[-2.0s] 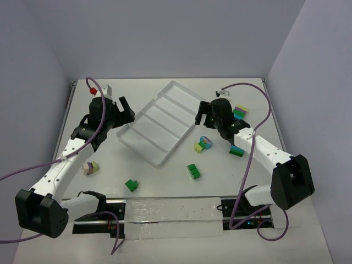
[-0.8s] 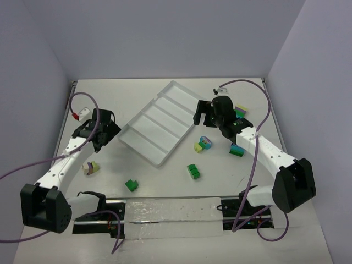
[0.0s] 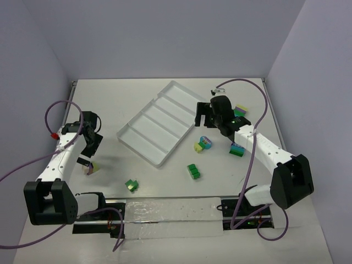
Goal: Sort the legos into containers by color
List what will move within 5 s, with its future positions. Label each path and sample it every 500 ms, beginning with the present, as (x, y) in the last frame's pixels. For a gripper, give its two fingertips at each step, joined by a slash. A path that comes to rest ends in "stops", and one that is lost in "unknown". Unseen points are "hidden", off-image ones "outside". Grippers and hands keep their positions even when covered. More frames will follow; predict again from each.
lime lego brick: (95, 167) (95, 167) (95, 165) (95, 164) (112, 140) (130, 115) (139, 114) (144, 113) stops
purple lego brick: (90, 168) (90, 168) hidden hidden hidden (131, 107) (139, 107) (143, 106) (144, 106) stops
tan lego brick: (86, 168) (86, 168) hidden hidden hidden hidden (138, 105) (139, 104) (140, 104) stops
robot's left gripper: (87, 164)/(95, 147) (83, 172)/(89, 156) (89, 172)/(93, 158) (90, 167)/(91, 161) (100, 134)/(104, 129) (128, 108)/(130, 106) (140, 109)/(140, 107) (144, 109)/(143, 107) stops
robot's right gripper: (196, 120)/(213, 120) (196, 124)/(213, 124) (196, 124)/(213, 124) (196, 124)/(213, 124) (193, 123)/(210, 124) (176, 114)/(193, 113) (160, 112)/(169, 109) (153, 113)/(157, 114) (148, 115)/(151, 116) (146, 113)/(148, 115) (146, 113)/(147, 115)

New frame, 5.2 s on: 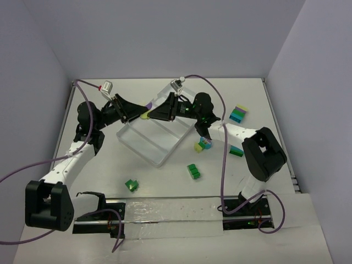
lime lego brick: (146, 115) (161, 127) hidden hidden (188, 99) (192, 103) hidden hidden hidden hidden hidden
purple lego brick: (147, 108) (137, 95) (136, 99) (136, 103) (136, 106) (138, 108) (144, 112) (148, 114) (148, 115) (147, 116) (147, 118)
tan lego brick: (142, 105) (133, 92) (132, 97) (131, 101) (131, 103) (134, 105) (140, 109) (143, 111) stops
robot's left gripper: (146, 109)/(146, 107) (134, 97)/(137, 95) (132, 103)/(135, 101) (132, 107)/(136, 105) (133, 108)/(136, 106) (135, 110)/(139, 108) (143, 113)/(145, 113) (146, 115)/(147, 115) (146, 115)/(147, 115) stops
robot's right gripper: (148, 115)/(148, 116) (163, 123)/(167, 124) (185, 98)/(192, 99) (185, 92)/(191, 93) (180, 93)/(191, 94) (181, 95)/(192, 95) (166, 112)/(170, 109) (157, 116)/(158, 113) (150, 115)/(150, 113) (147, 115)/(147, 114) (147, 116)/(146, 115)

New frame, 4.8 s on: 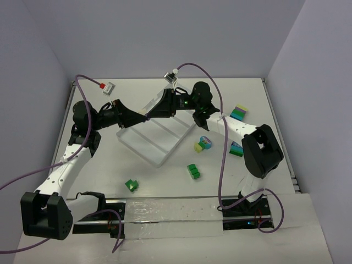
purple lego brick: (147, 117) (146, 120) (146, 124) (150, 130) (163, 121) (170, 102) (170, 102) (175, 109) stops
tan lego brick: (142, 113) (143, 115) (143, 116) (144, 115) (142, 112) (139, 111) (138, 113) (139, 112) (147, 108) hidden (158, 117)
robot's left gripper: (146, 117)/(147, 117) (143, 116)/(147, 117) (144, 115)/(146, 116) (144, 115)/(145, 115) (139, 111)/(142, 110) (136, 113)/(139, 111) (136, 114)/(139, 112) (136, 113)/(140, 112) (145, 109)/(149, 106) (152, 105)/(157, 102) (149, 115)/(163, 108)
robot's right gripper: (147, 116)/(147, 115) (147, 118)/(147, 117) (148, 119)/(148, 118) (153, 128)/(154, 126) (170, 118)/(175, 117) (169, 100)/(175, 100) (169, 100)/(175, 100) (168, 102)/(179, 102) (182, 98)/(196, 98) (192, 116)/(206, 118) (196, 117)/(210, 119)

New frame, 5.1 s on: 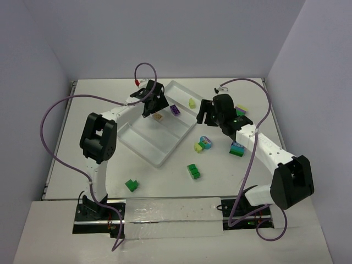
robot's left gripper: (150, 113)/(164, 106) (150, 97)/(166, 89) (134, 123)/(150, 115) (116, 170)/(130, 158) (118, 185)/(130, 174) (122, 187)/(132, 178) (123, 188)/(129, 183) (120, 190)/(132, 178) (119, 190)/(132, 176) (123, 195)/(132, 182) (124, 195)/(131, 183)
robot's right gripper: (198, 117)/(212, 119) (202, 127)/(217, 129) (200, 137)/(214, 139) (196, 136)/(210, 137) (195, 136)/(209, 137) (194, 137)/(207, 137) (192, 137)/(206, 138) (191, 138)/(204, 138) stops

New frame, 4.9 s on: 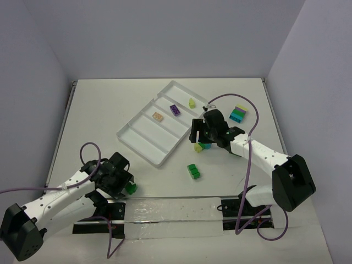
small green lego brick: (129, 187) (127, 188) (127, 188) (128, 188) (143, 137) hidden hidden hidden (149, 120) stops
small green lego brick: (133, 189) (132, 189) (132, 189) (133, 189) (147, 137) hidden hidden hidden (151, 124) (152, 125) (163, 131)
robot's left gripper: (124, 195)/(132, 182) (121, 194)/(129, 185) (122, 192)/(130, 183) (124, 189)/(129, 184) (139, 139)/(143, 135) (143, 120)/(148, 116) (148, 120)/(153, 116) (148, 120)/(153, 116) (147, 120)/(152, 117) (147, 120)/(152, 116) (147, 123)/(151, 119)
robot's right gripper: (190, 138)/(203, 138) (189, 139)/(203, 139) (188, 139)/(202, 138) (187, 138)/(200, 138) (179, 133)/(192, 132) (162, 131)/(172, 128) (150, 124)/(160, 121) (148, 125)/(159, 123) (148, 122)/(155, 121) (150, 122)/(155, 121) (162, 131)/(168, 129)

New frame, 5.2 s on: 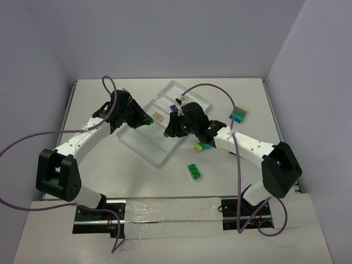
small green lego brick: (149, 122) (144, 118) (144, 125) (148, 128) (151, 129) (151, 129) (151, 129) (151, 129) (151, 129) (151, 129) hidden
small green lego brick: (167, 134) (175, 134) (171, 131) (163, 129) (159, 130) (158, 133) stops
long green lego stack: (194, 172) (194, 172) (194, 172) (194, 172) (194, 172) (194, 172) (194, 172) (193, 171) (187, 162) (175, 143) (172, 141)
robot's left gripper: (146, 122)/(150, 118) (141, 119)/(145, 115) (134, 125)/(146, 118) (126, 117)/(141, 108) (110, 120)/(127, 109) (113, 127)/(129, 117) (114, 127)/(131, 118) (115, 124)/(131, 116) (125, 122)/(141, 115) (146, 132)/(156, 127) (157, 133)/(165, 130)
robot's right gripper: (166, 131)/(172, 130) (173, 131)/(180, 130) (169, 128)/(175, 127) (158, 126)/(164, 125) (154, 125)/(167, 124) (186, 137)/(201, 136) (187, 165)/(203, 161) (189, 175)/(201, 172) (191, 171)/(197, 169) (174, 146)/(180, 144) (171, 145)/(177, 143)

